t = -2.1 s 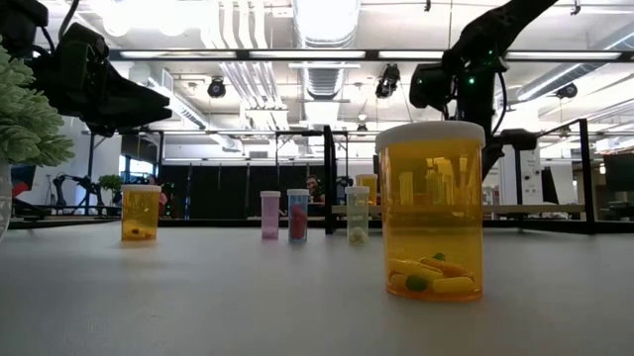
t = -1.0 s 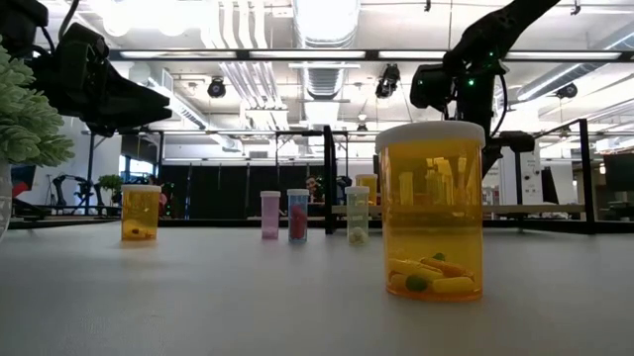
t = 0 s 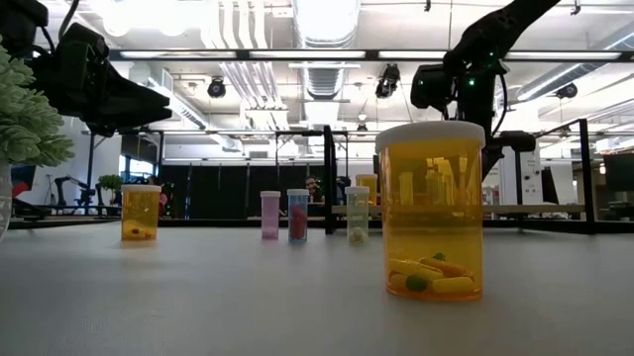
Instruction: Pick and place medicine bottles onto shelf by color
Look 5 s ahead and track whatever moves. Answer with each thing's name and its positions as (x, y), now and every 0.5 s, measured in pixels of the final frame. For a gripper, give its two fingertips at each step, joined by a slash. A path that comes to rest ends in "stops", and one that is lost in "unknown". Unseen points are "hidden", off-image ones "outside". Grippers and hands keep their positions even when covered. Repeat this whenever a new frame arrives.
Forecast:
pale green pill bottle: (358, 216) (358, 216) (358, 216) (358, 216) (358, 216) (358, 216) (358, 216) (367, 204) (382, 185) (405, 178) (409, 181)
robot's right gripper: (459, 185)/(472, 185) (451, 183)/(476, 184) (453, 170)/(490, 169) (433, 159)/(470, 163) (382, 163)/(423, 172) (332, 175)/(373, 183) (329, 199)/(365, 205) (341, 203)/(358, 206) (366, 168)/(380, 170) (397, 160)/(409, 162) (401, 173)/(413, 175)

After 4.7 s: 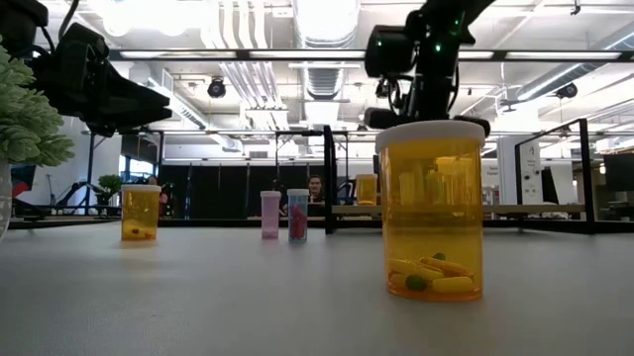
robot's right gripper: (404, 172)/(416, 173) (400, 173)/(412, 174) (401, 174)/(413, 176) (397, 177)/(409, 179) (398, 177)/(410, 179) (399, 177)/(410, 179) (397, 178)/(414, 180) (402, 159)/(429, 164) (374, 147)/(404, 157) (324, 160)/(357, 171) (283, 181)/(316, 189)

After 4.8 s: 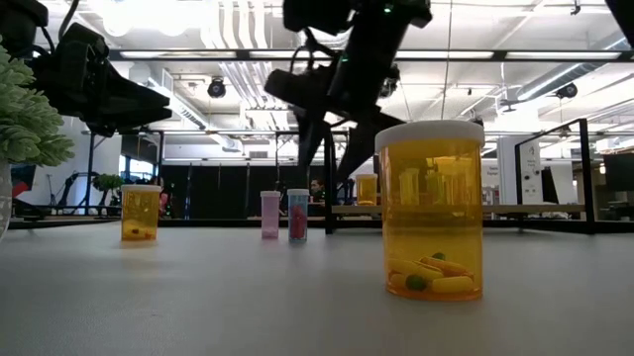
blue pill bottle: (298, 216) (303, 215) (308, 215) (335, 203) hidden hidden hidden (450, 185) stops
robot's right gripper: (295, 172)/(328, 181) (275, 193)/(306, 199) (284, 204)/(302, 208) (315, 191)/(329, 194) (387, 176)/(400, 178) (450, 166)/(463, 169) (434, 176)/(446, 178) (435, 180)/(448, 182) (435, 181)/(448, 182) (430, 178)/(452, 180) (427, 154)/(461, 157)

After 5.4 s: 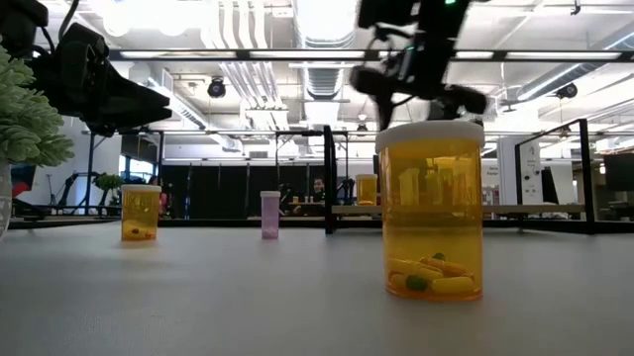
pink pill bottle: (270, 215) (270, 215) (270, 215) (272, 215) (273, 215) (293, 210) (328, 188) (421, 180) (469, 179) (484, 180) (486, 185)
robot's right gripper: (376, 144)/(410, 151) (308, 168)/(342, 173) (261, 183)/(296, 190) (255, 192)/(285, 198) (264, 199)/(276, 202) (283, 197)/(294, 199) (317, 177)/(328, 178) (412, 167)/(423, 170) (459, 158)/(471, 159) (480, 168)/(492, 169) (476, 174)/(489, 176)

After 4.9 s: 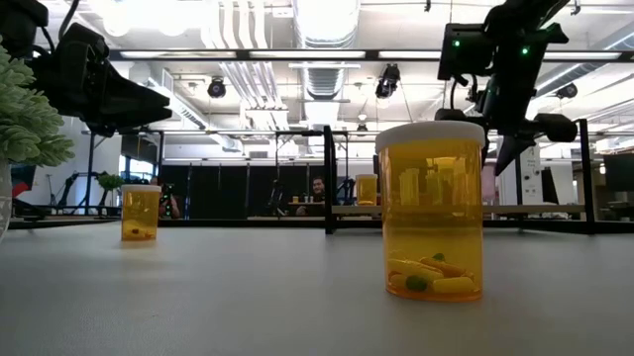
robot's right gripper: (475, 172)/(489, 174) (473, 175)/(486, 176) (469, 178)/(482, 179) (468, 177)/(483, 179) (461, 168)/(490, 171) (461, 153)/(501, 156) (437, 146)/(480, 153) (407, 129)/(464, 145) (403, 86)/(469, 126) (404, 72)/(483, 123) (373, 172)/(463, 190)

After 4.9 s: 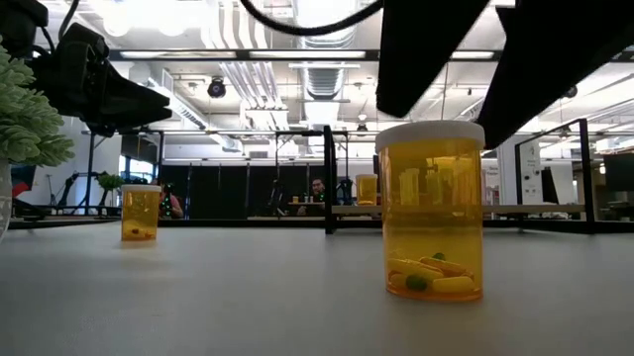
amber pill bottle: (432, 211) (432, 211) (432, 211) (437, 209) (429, 193) (403, 162) (399, 162) (395, 172) (382, 176) (376, 178) (375, 178)
robot's right gripper: (379, 142)/(470, 171) (352, 191)/(443, 204) (355, 203)/(450, 216) (369, 210)/(452, 220) (396, 214)/(446, 217) (353, 156)/(389, 158) (378, 154)/(405, 161) (376, 165)/(399, 169) (362, 173)/(383, 178) (360, 169)/(380, 173) (360, 165)/(379, 169)

